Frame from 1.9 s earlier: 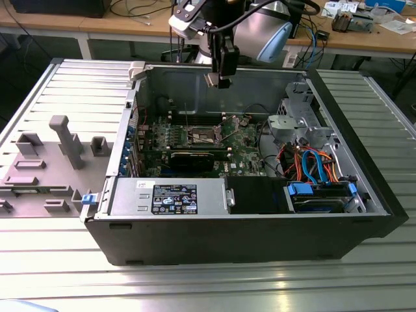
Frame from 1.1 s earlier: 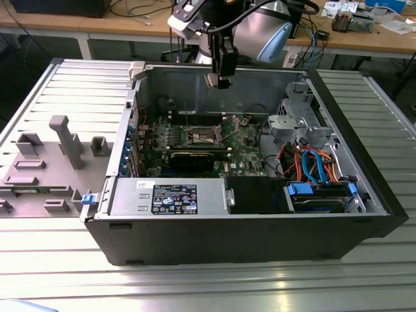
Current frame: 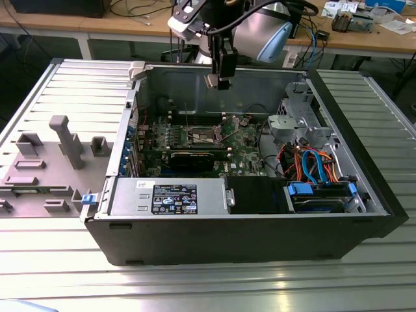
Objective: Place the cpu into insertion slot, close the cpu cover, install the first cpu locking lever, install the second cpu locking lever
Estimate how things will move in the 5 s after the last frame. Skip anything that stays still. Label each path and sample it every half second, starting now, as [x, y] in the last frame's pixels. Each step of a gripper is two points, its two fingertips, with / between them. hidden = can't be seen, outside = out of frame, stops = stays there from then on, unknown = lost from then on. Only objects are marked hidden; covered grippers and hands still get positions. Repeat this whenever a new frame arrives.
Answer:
silver cpu chip: [215, 81] [215, 81] [214, 82] [214, 82] [214, 83] [214, 85] [214, 86] stops
gripper: [222, 89]/[217, 77] [222, 90]/[217, 78] [222, 91]/[217, 78] [222, 91]/[217, 78] [220, 93]/[216, 81] [219, 95]/[216, 82] stops

